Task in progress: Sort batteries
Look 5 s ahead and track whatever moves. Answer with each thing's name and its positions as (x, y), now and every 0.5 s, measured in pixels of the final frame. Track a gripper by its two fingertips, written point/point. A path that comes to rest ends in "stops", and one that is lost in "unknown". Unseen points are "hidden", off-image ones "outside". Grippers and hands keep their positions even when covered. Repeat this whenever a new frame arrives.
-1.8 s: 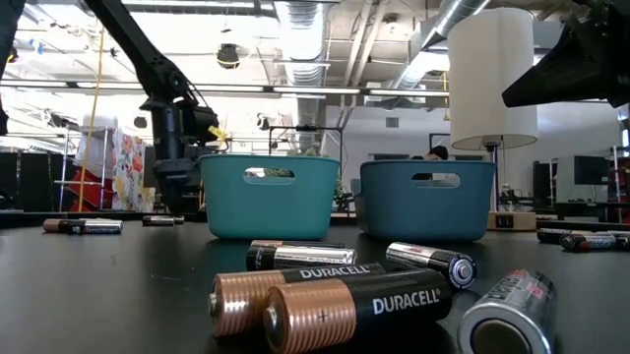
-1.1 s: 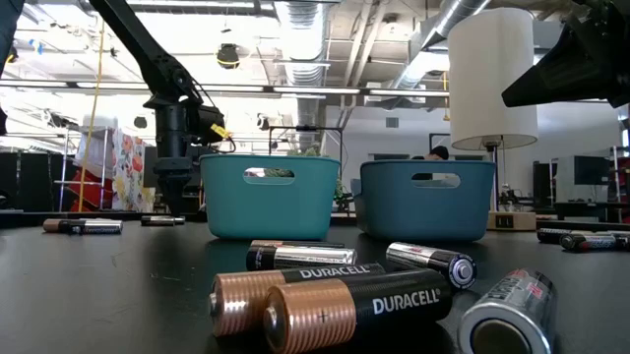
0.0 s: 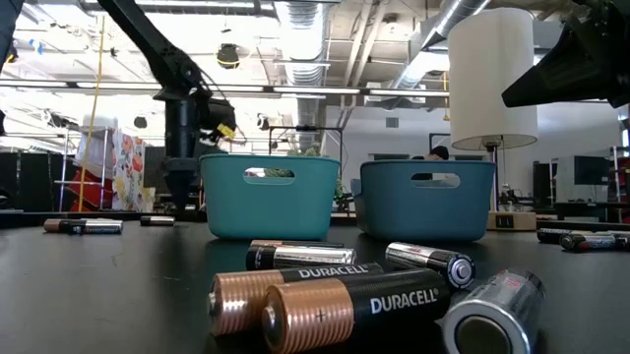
small black and silver battery: (180, 209) (233, 131) (360, 93) hidden hidden hidden hidden hidden hidden hidden hidden
left gripper: (181, 211)/(180, 209) (235, 132)/(232, 130) (365, 94)/(361, 92) (425, 191)/(421, 189) (428, 205)/(421, 201) (399, 154)/(393, 150) (328, 104)/(324, 101) (224, 123)/(222, 121) (168, 188)/(166, 185) (165, 211)/(162, 208) (163, 214)/(160, 211)
right gripper: (506, 106)/(502, 95) (509, 111)/(505, 100) (509, 111)/(505, 100) (513, 113)/(508, 101) (518, 112)/(513, 100) (520, 112)/(516, 100) (521, 113)/(517, 101) (519, 113)/(515, 102) (512, 116)/(508, 105) stops

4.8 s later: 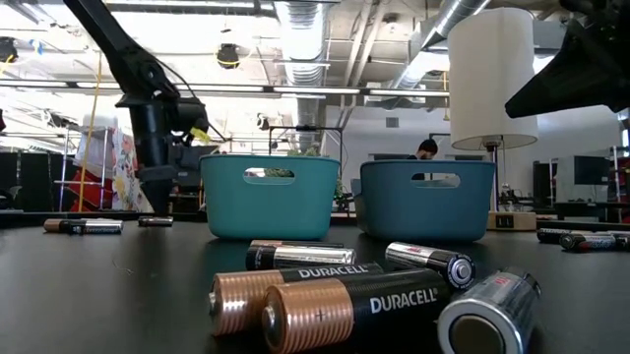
small black and silver battery: (156, 221) (155, 221) (155, 221) (155, 221) (156, 221) (157, 221) (167, 206) (215, 169) (303, 130) (355, 107) hidden
left gripper: (163, 218)/(160, 215) (163, 208)/(160, 205) (163, 207)/(160, 205) (162, 213)/(159, 211) (161, 218)/(158, 216) (159, 222)/(157, 220) (169, 208)/(167, 206) (218, 171)/(215, 168) (307, 132)/(303, 130) (374, 137)/(370, 134) (402, 194)/(398, 191)

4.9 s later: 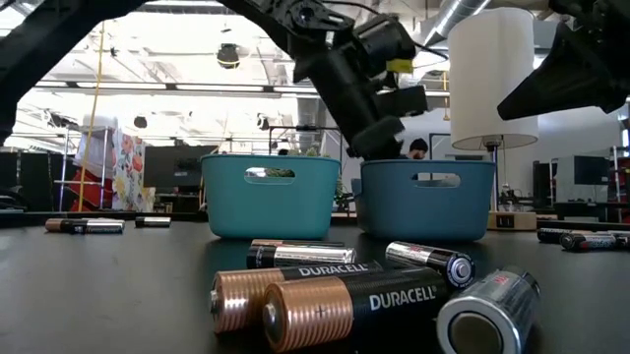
left gripper: (402, 193)/(398, 190) (406, 199)/(399, 195) (418, 166)/(411, 161) (322, 111)/(317, 107) (250, 153)/(245, 149) (178, 194)/(174, 191) (161, 212)/(157, 209) (157, 221)/(154, 218) (154, 224)/(152, 220) (151, 227)/(150, 223) (156, 217)/(156, 213)
right gripper: (502, 120)/(497, 108) (502, 120)/(497, 108) (502, 120)/(497, 108) (505, 124)/(500, 112) (501, 126)/(496, 115) (496, 128)/(491, 117) stops

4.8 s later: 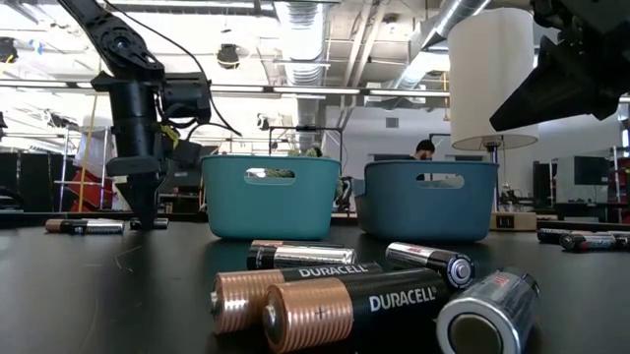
small black and silver battery: (149, 224) (168, 195) (229, 124) (347, 135) hidden hidden hidden hidden hidden hidden hidden
left gripper: (149, 229)/(149, 225) (168, 199)/(167, 195) (231, 126)/(228, 122) (349, 137)/(346, 133) (404, 192)/(400, 188) (408, 195)/(400, 190) (358, 158)/(352, 153) (264, 141)/(259, 137) (175, 136)/(171, 132) (165, 145)/(161, 141) (163, 149)/(160, 144)
right gripper: (495, 130)/(490, 119) (495, 130)/(490, 119) (495, 130)/(490, 119) (495, 130)/(490, 119) (500, 131)/(495, 119) (504, 129)/(499, 118) (505, 129)/(500, 118) (505, 129)/(500, 118) (520, 163)/(513, 156) (564, 161)/(556, 157) (600, 172)/(590, 167)

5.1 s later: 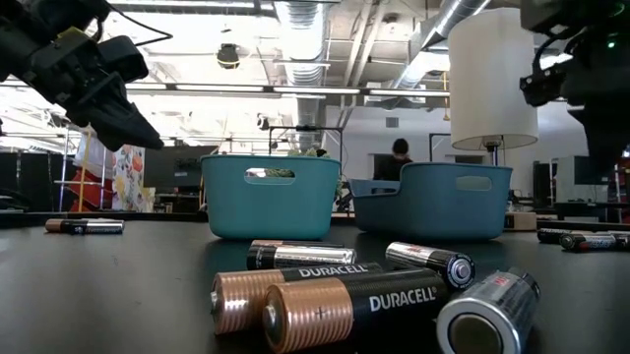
small black and silver battery: (618, 238) (618, 238) (618, 238) (618, 238) (615, 230) (583, 179) (542, 120) hidden hidden hidden hidden
left gripper: (162, 149)/(159, 145) (160, 139)/(129, 145) (159, 135)/(116, 146) (159, 135)/(116, 146) (159, 135)/(119, 143) (159, 136)/(125, 139) (159, 136)/(126, 137) stops
right gripper: (606, 175)/(596, 170) (623, 208)/(615, 204) (628, 229)/(622, 225) (628, 240)/(623, 235) (628, 233)/(622, 229) (599, 183)/(592, 179) (534, 140)/(527, 136) (476, 178)/(470, 174) (418, 216)/(413, 212) (426, 185)/(418, 181) (497, 133)/(488, 128)

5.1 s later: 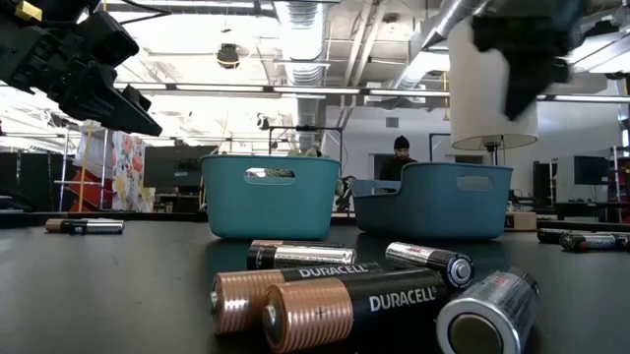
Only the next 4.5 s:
black and copper Duracell battery: (566, 237) (566, 237) (566, 237) (565, 237) (570, 221) (558, 158) (415, 114) (329, 88) hidden hidden
right gripper: (514, 121)/(506, 116) (546, 180)/(535, 175) (571, 231)/(559, 225) (571, 242)/(563, 237) (576, 226)/(569, 221) (562, 163)/(556, 158) (416, 120)/(411, 114) (318, 119)/(314, 113) (293, 183)/(291, 178) (285, 198)/(281, 193)

